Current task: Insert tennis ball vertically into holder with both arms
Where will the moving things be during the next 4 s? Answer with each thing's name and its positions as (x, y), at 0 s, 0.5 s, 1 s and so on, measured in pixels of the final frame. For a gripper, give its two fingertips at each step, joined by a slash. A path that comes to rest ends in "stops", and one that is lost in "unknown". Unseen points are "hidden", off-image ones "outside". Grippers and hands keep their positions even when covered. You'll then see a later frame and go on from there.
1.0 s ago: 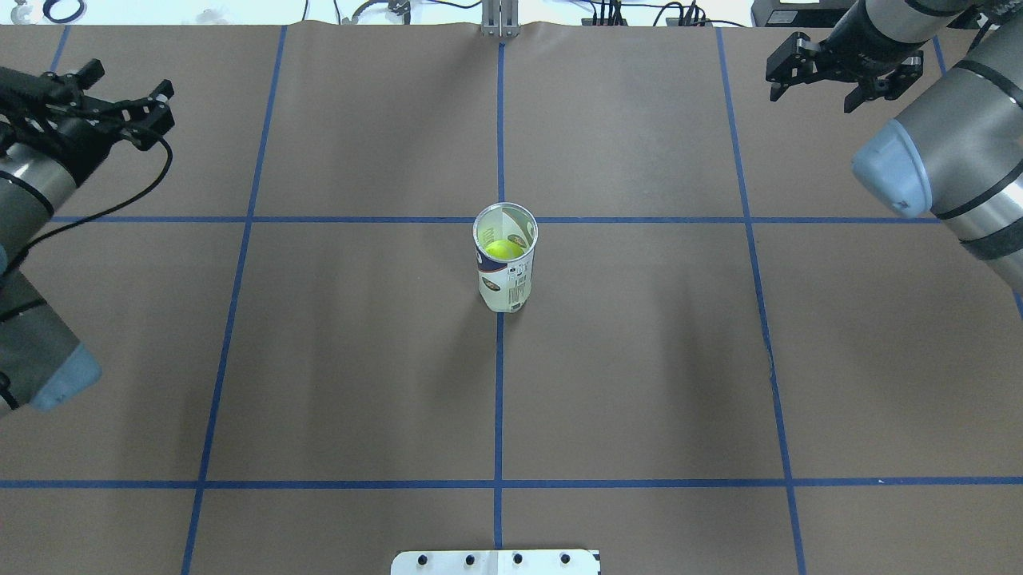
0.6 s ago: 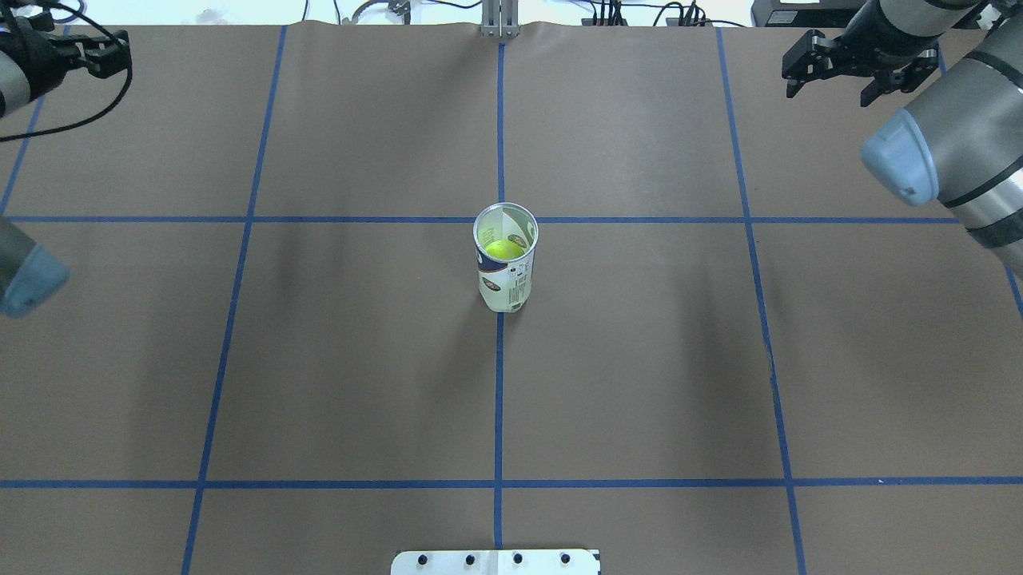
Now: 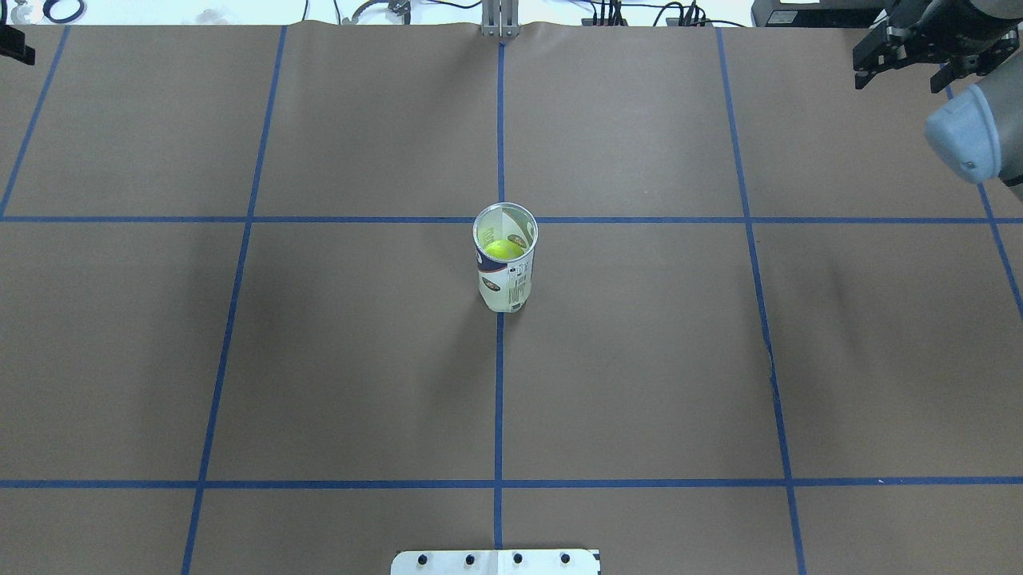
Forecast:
robot's left gripper: outside/(32, 71) outside outside outside outside outside outside outside outside
robot's right gripper: (862, 85)/(932, 88) (906, 104)/(976, 106) (997, 129)/outside outside outside outside stops

